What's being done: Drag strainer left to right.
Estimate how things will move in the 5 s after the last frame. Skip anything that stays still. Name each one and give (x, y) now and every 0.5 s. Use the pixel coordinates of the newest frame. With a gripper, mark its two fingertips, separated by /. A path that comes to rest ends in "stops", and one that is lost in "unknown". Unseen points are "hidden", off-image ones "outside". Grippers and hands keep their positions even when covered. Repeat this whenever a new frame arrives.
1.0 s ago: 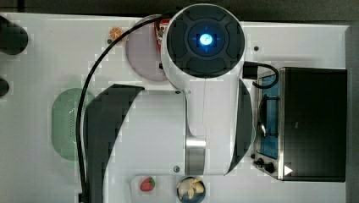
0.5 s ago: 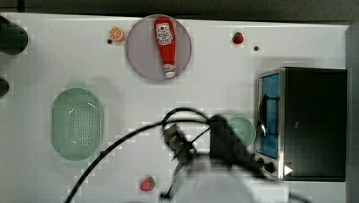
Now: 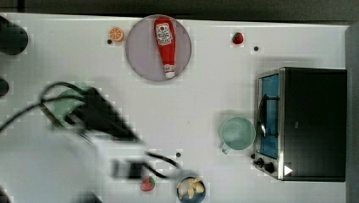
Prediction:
green oval strainer: (77, 124) (77, 124) (77, 124) (78, 124) (81, 122) (87, 121) (95, 124) (114, 122) (139, 122) (156, 121) (168, 122)
gripper: (126, 150)/(98, 116) (64, 152)/(51, 124) (64, 151)/(62, 124) (79, 139)/(79, 115) (102, 128)/(103, 106) (103, 134)/(104, 112) (112, 134)/(113, 112) (132, 130)/(134, 107) (156, 131)/(157, 108) (171, 130)/(173, 107) (183, 131)/(182, 109)

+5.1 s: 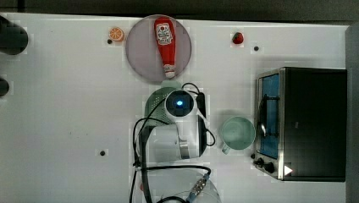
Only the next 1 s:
green oval strainer: (171, 123) (189, 121) (198, 122)
gripper: (187, 131)/(186, 109) (203, 130)/(203, 107) (213, 133)/(211, 110)

